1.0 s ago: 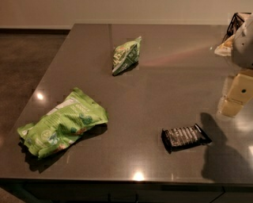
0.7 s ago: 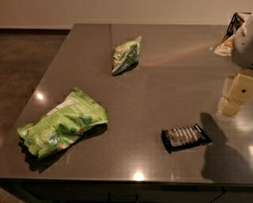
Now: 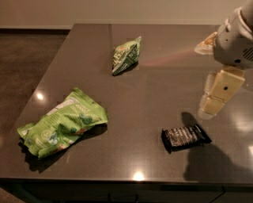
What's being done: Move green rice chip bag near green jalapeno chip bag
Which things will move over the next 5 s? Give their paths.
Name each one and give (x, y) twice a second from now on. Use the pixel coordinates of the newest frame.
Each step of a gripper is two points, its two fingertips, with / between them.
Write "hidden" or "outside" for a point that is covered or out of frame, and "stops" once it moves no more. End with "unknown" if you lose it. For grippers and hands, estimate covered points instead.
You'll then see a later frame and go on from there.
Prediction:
green rice chip bag: (63, 124) (63, 124) (63, 124) (63, 124) (63, 124) (63, 124) (62, 125) (82, 111) (108, 92) (128, 83) (138, 77)
robot gripper: (204, 117)/(196, 50) (158, 120)/(152, 53) (116, 128)/(110, 63) (91, 141)/(86, 80) (75, 151)/(71, 96) (69, 146)/(68, 114) (70, 138)/(70, 128) (88, 118)/(88, 111) (112, 99)/(111, 93) (129, 89)/(129, 83) (138, 82)/(137, 77)

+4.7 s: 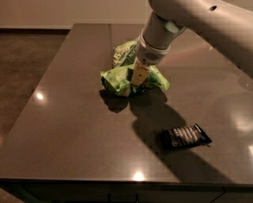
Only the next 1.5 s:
green rice chip bag: (134, 80) (139, 75) (144, 71) (145, 74)
robot gripper: (135, 85)/(134, 80) (139, 81)/(138, 76) (144, 77)/(142, 72) (142, 81)/(142, 66)

